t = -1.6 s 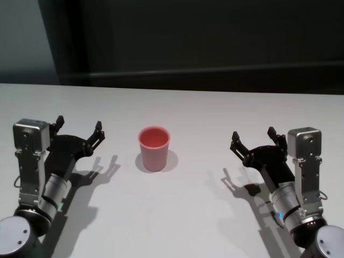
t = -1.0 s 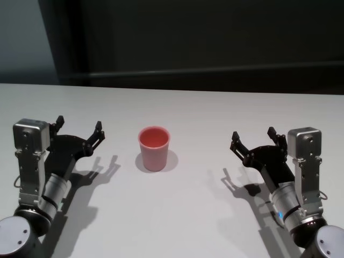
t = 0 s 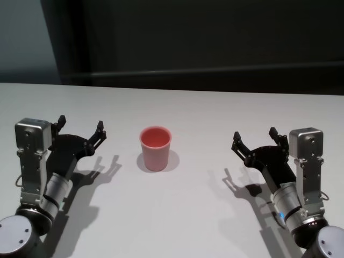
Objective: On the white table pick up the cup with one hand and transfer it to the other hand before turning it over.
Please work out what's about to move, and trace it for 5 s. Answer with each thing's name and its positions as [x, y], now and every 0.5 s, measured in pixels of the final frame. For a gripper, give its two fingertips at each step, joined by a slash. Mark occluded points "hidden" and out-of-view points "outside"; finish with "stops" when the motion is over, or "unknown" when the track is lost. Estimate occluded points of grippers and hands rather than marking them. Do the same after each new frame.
robot's left gripper: [60, 114]/[96, 119] [60, 114]/[96, 119] [60, 114]/[96, 119] [60, 114]/[96, 119] [61, 113]/[96, 119] [68, 105]/[103, 114] [90, 91]/[121, 110] [111, 92]/[134, 121] [122, 97]/[136, 132] [134, 109]/[137, 146] [148, 117]/[143, 154]

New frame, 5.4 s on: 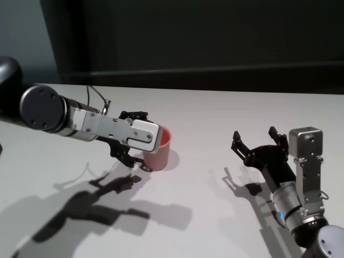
pink plastic cup: [155, 148] [155, 148] [155, 148] [155, 148] [156, 148] [163, 147] [165, 143] [168, 123] [173, 90] [183, 66] [198, 53]
robot's left gripper: [154, 122]/[146, 157] [161, 128]/[149, 162] [165, 134]/[152, 167] [167, 138]/[155, 167] [170, 144]/[161, 164] [169, 152]/[165, 161] [167, 153]/[166, 156] [177, 130]/[177, 133] [181, 94]/[182, 97] [188, 65]/[189, 67] [205, 55]/[206, 57]

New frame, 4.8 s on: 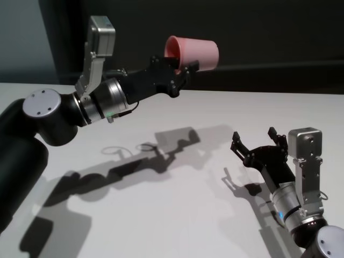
pink plastic cup: [191, 54] [209, 51] [218, 51] [220, 52] [222, 53] stops
robot's left gripper: [198, 57]/[199, 59] [213, 53]/[214, 55] [220, 50]/[222, 51] [225, 50]/[226, 52] stops
robot's right gripper: [237, 133]/[270, 129] [237, 133]/[270, 129] [237, 133]/[270, 129] [237, 133]/[270, 129] [237, 133]/[270, 129] [237, 133]/[270, 129] [237, 133]/[270, 129] [236, 133]/[270, 129] [236, 128]/[269, 125] [245, 116]/[274, 118] [258, 97]/[276, 106]

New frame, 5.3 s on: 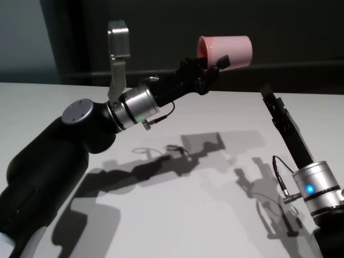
robot's right gripper: [260, 87]/[271, 100] [255, 76]/[255, 92] [257, 66]/[251, 84] [260, 58]/[251, 75] [258, 51]/[248, 68] [257, 45]/[246, 62] [252, 42]/[242, 59] [248, 40]/[237, 57] [247, 39]/[234, 56] [242, 36]/[229, 53] [238, 36]/[226, 53]

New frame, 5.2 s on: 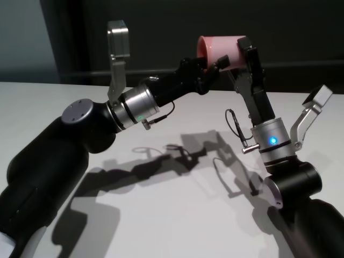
robot's left gripper: [226, 52]/[227, 53] [226, 52]/[227, 53] [226, 52]/[227, 53] [226, 52]/[227, 53] [226, 51]/[228, 53] [224, 50]/[231, 57] [210, 51]/[224, 64] [193, 54]/[213, 70] [168, 54]/[194, 69] [133, 53]/[165, 63] [107, 61]/[141, 67]

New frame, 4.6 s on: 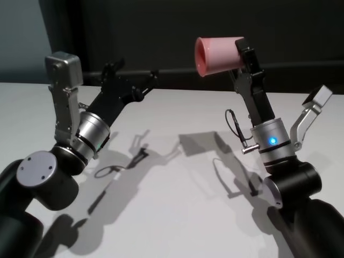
pink plastic cup: [221, 55] [221, 55] [221, 55] [221, 55] [221, 55] [221, 55] [220, 54] [205, 63] [187, 72] [182, 85] [178, 94]
robot's left gripper: [124, 55]/[156, 63] [101, 65]/[136, 70] [90, 77]/[126, 80] [90, 91]/[126, 94] [91, 97]/[126, 100] stops
robot's right gripper: [236, 38]/[227, 51] [236, 38]/[227, 51] [236, 38]/[227, 51] [236, 38]/[227, 51] [236, 38]/[227, 51] [236, 37]/[227, 50] [231, 36]/[226, 48] [212, 44]/[215, 52] [191, 55]/[201, 58] [177, 70]/[192, 67] [172, 89]/[190, 81]

